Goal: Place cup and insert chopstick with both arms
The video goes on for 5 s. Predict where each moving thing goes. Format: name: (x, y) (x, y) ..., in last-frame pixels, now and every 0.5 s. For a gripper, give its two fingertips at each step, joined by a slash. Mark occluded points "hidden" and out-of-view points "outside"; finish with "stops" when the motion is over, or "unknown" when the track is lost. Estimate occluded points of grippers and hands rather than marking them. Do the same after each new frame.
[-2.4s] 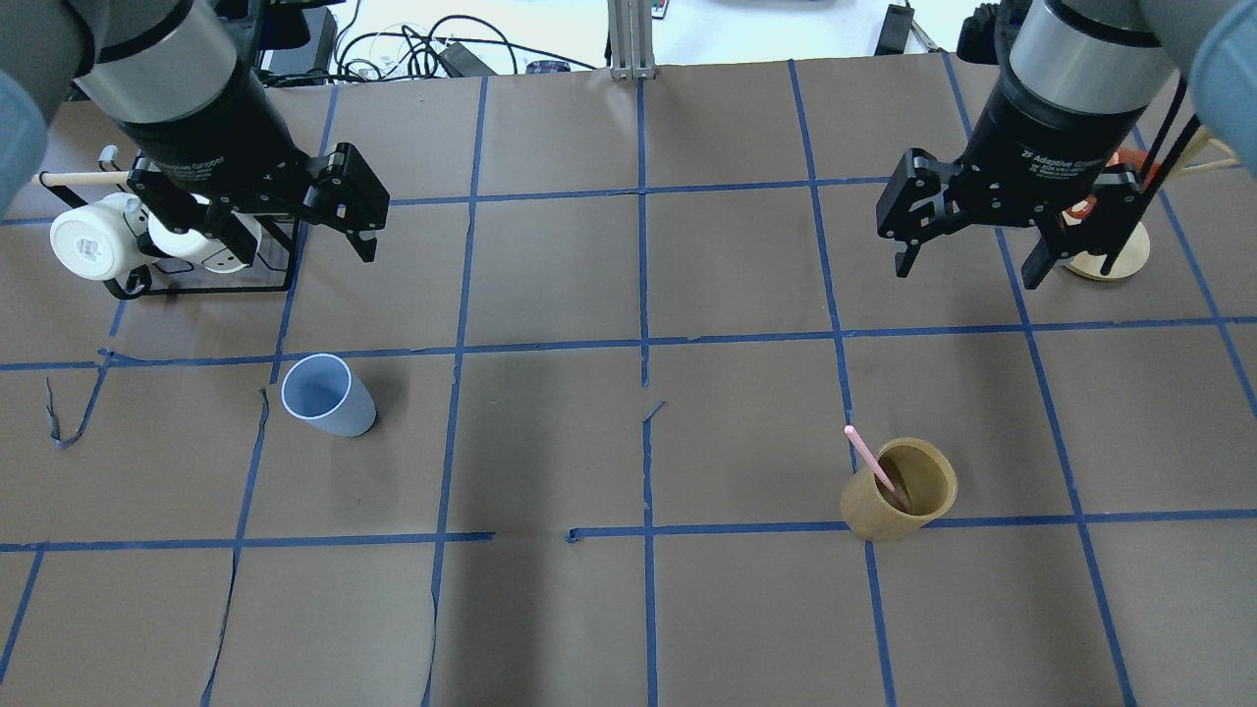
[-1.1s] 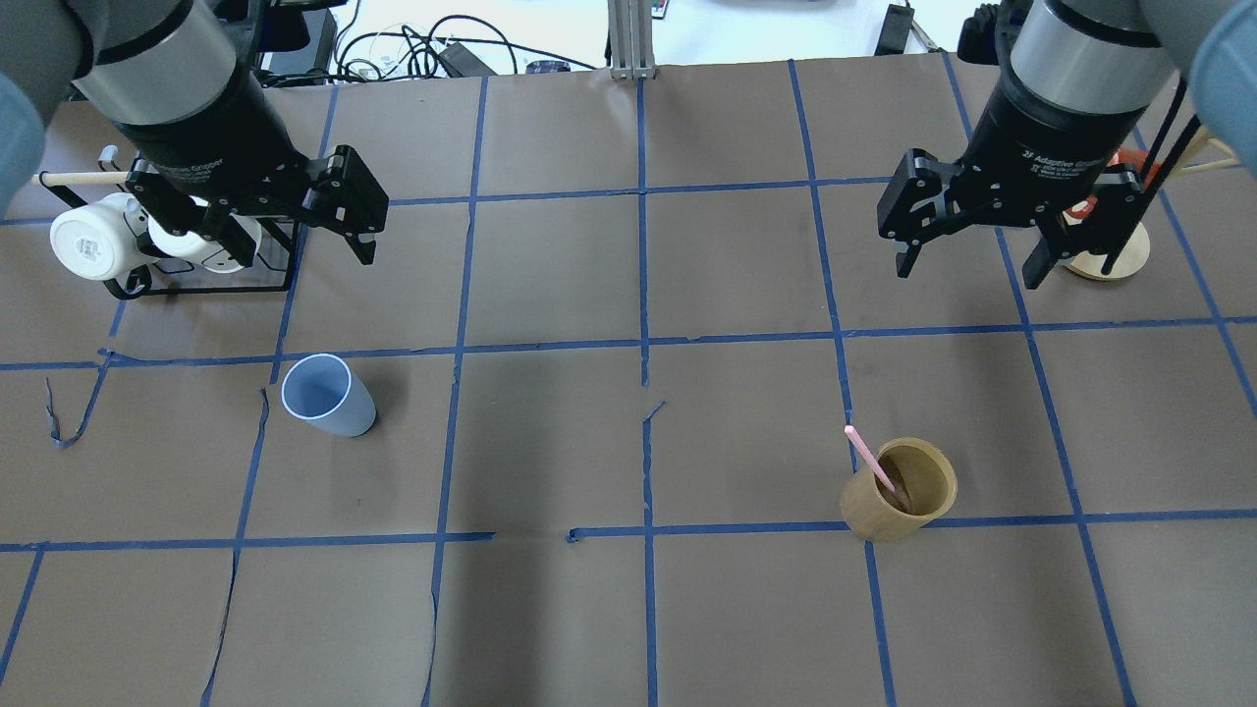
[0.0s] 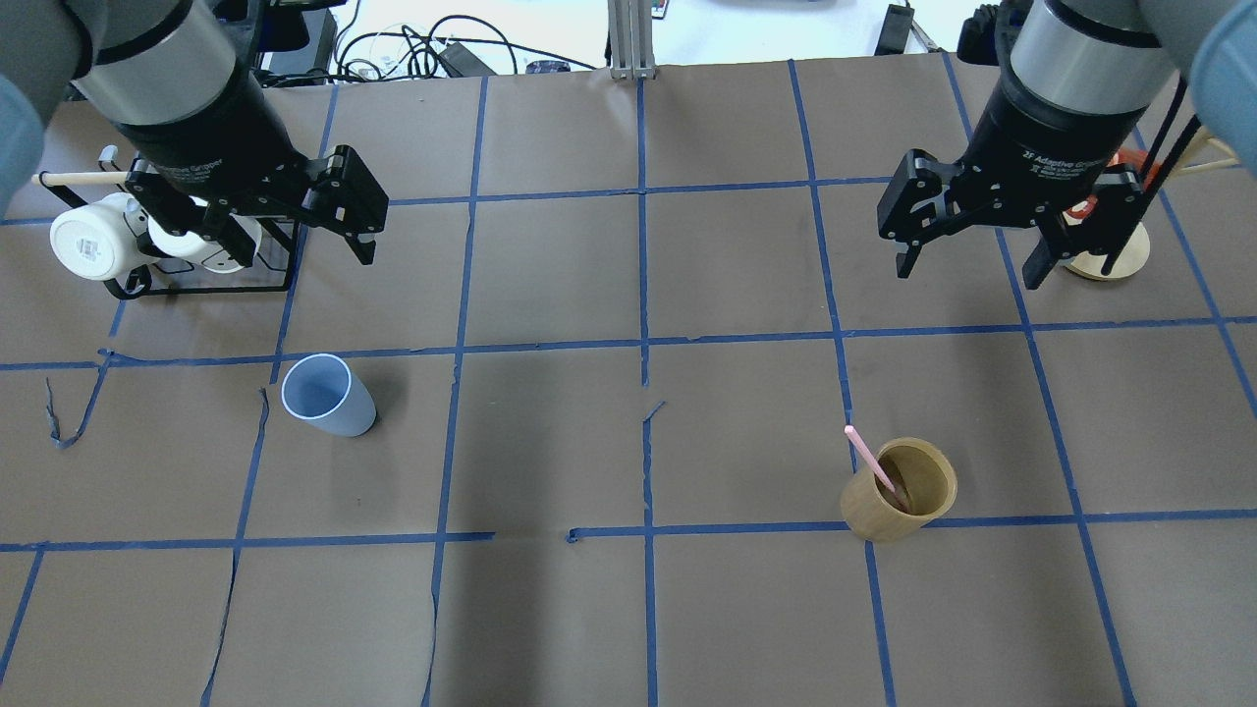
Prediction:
robot's left gripper: (256, 256)/(366, 253) (255, 256)/(365, 254) (256, 256)/(366, 254) (256, 256)/(366, 254) (256, 256)/(366, 254) (256, 256)/(366, 254) (256, 256)/(366, 254) (255, 261)/(365, 259) (211, 286)/(311, 286) (260, 322)/(342, 322) (298, 346)/(373, 343)
robot's right gripper: (902, 271)/(1014, 283) (901, 270)/(1014, 283) (901, 270)/(1014, 283) (904, 269)/(1017, 281) (902, 267)/(1015, 280) (903, 245)/(1016, 258) (906, 242)/(1019, 254) (895, 258)/(1004, 270) (892, 269)/(1000, 282) (845, 309)/(950, 304) (807, 384)/(905, 367)

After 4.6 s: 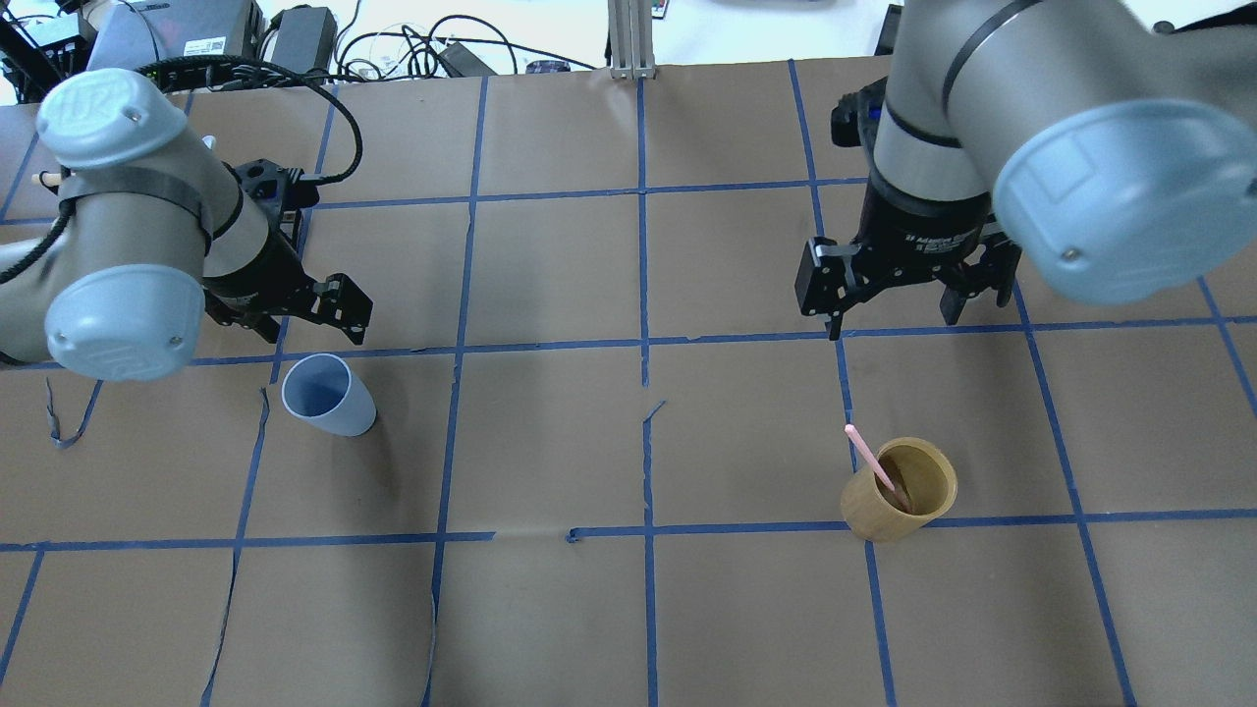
light blue cup: (328, 395) (328, 395) (354, 385) (383, 373) (412, 362) (495, 370) (592, 384) (638, 390) (647, 388) stops
pink chopstick: (878, 469) (878, 469) (878, 469) (878, 469) (878, 469) (878, 469) (878, 469) (878, 469) (878, 469) (880, 461) (870, 445)
tan wooden cup: (898, 491) (898, 491) (898, 491) (898, 491) (898, 491) (898, 491) (898, 491) (898, 491) (898, 491) (895, 489) (878, 474)
robot's left gripper: (275, 328)/(354, 328) (301, 352)/(376, 349) (318, 379)/(381, 374) (350, 377)/(355, 376) (404, 343)/(408, 342) (572, 352)/(575, 350) (645, 366)/(649, 364) (650, 361)/(656, 357) (627, 326)/(680, 292) (562, 232)/(641, 195) (422, 216)/(518, 198)
robot's right gripper: (832, 329)/(935, 318) (804, 399)/(901, 381) (810, 425)/(906, 427) (819, 419)/(906, 456) (806, 420)/(870, 463) (823, 410)/(876, 451) (824, 410)/(871, 450) (823, 423)/(867, 460) (832, 438)/(851, 454) (833, 430)/(847, 442) (845, 422)/(853, 429)

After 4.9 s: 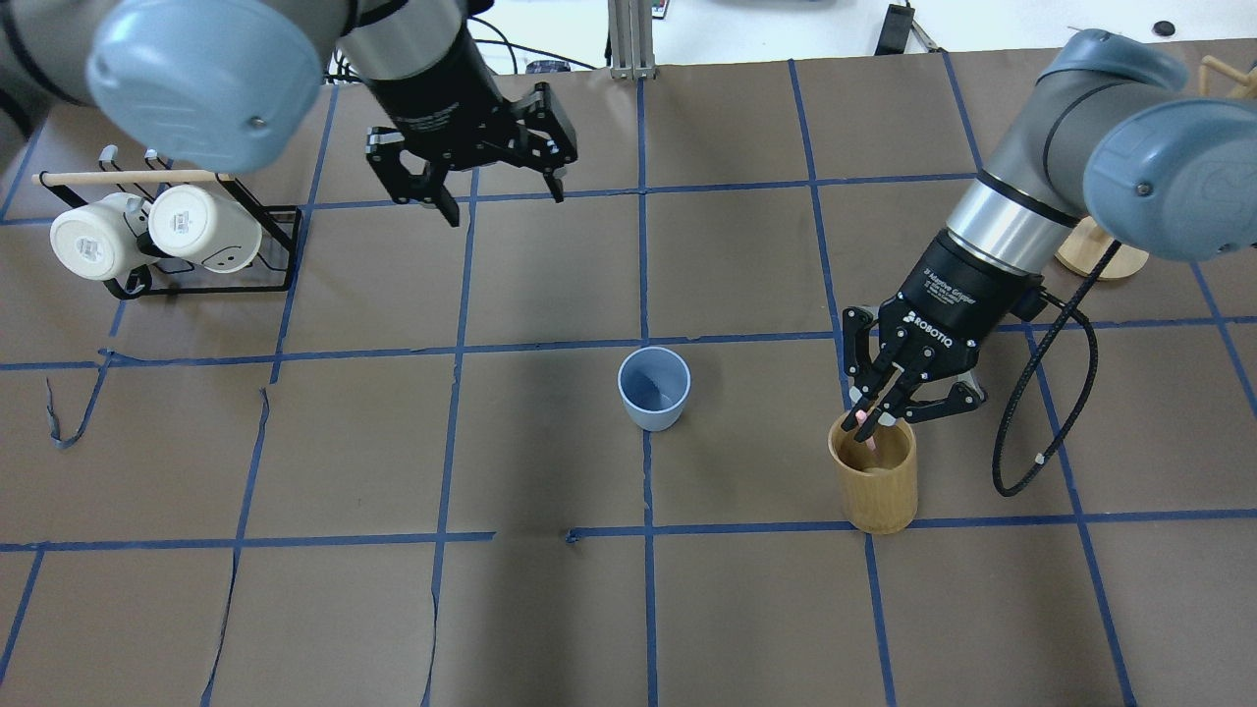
pink chopstick: (870, 450) (870, 423) (848, 382) (823, 339) (754, 273) (707, 251) (676, 258) (653, 259) (636, 247) (638, 238) (638, 235)
tan wooden cup: (876, 473) (888, 477) (897, 482) (905, 487) stops
robot's left gripper: (457, 215)/(551, 193) (302, 231)/(405, 230) (296, 285)/(398, 285) stops
robot's right gripper: (842, 425)/(851, 433) (845, 402)/(852, 409) (840, 362)/(848, 370) (811, 316)/(818, 325) (746, 238)/(752, 248) (706, 201)/(709, 210) (667, 216)/(671, 225) (656, 209)/(659, 217) (622, 197)/(625, 205) (622, 182)/(625, 190) (623, 181)/(625, 190)

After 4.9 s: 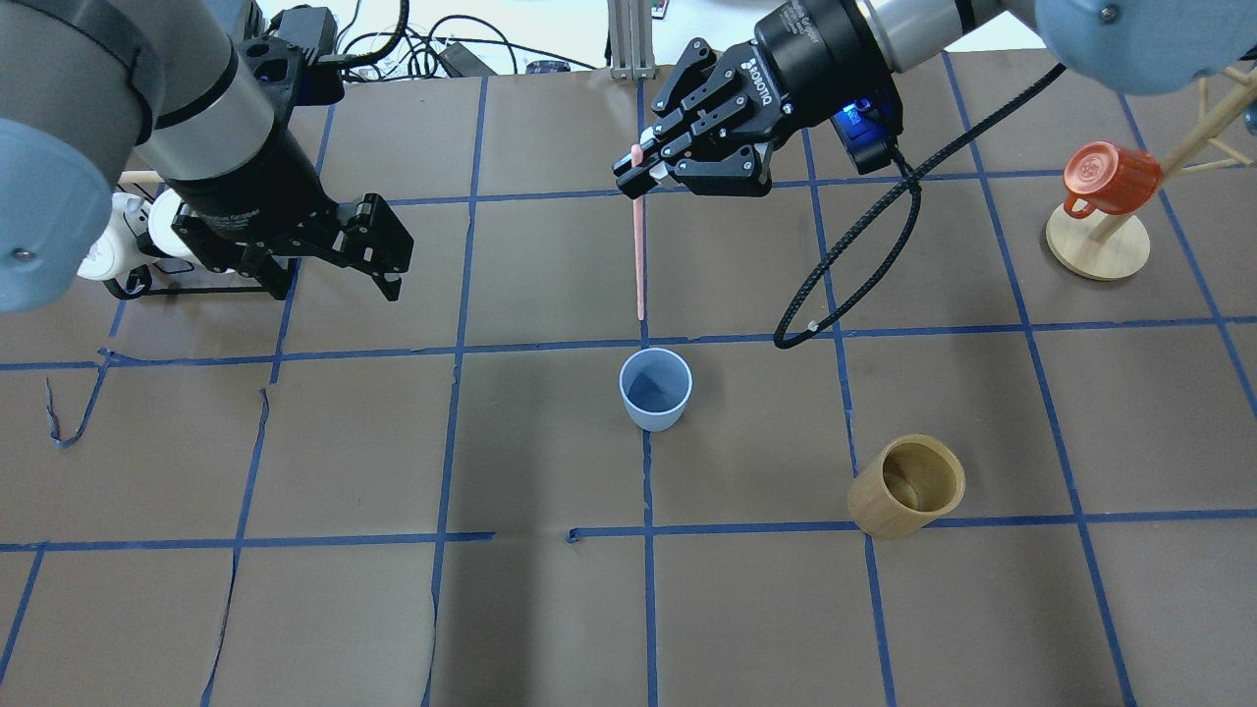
pink chopstick: (638, 234) (638, 241) (641, 250) (644, 259) (652, 290) (674, 328) (663, 330) (654, 334) stops
robot's right gripper: (623, 180)/(625, 189) (622, 189)/(625, 199) (628, 207)/(631, 216) (625, 210)/(629, 220) (625, 208)/(629, 222) (623, 184)/(639, 238) (632, 159)/(651, 226) (698, 131)/(728, 200) (824, 187)/(897, 241) (913, 205)/(1031, 225) (914, 214)/(1036, 227)

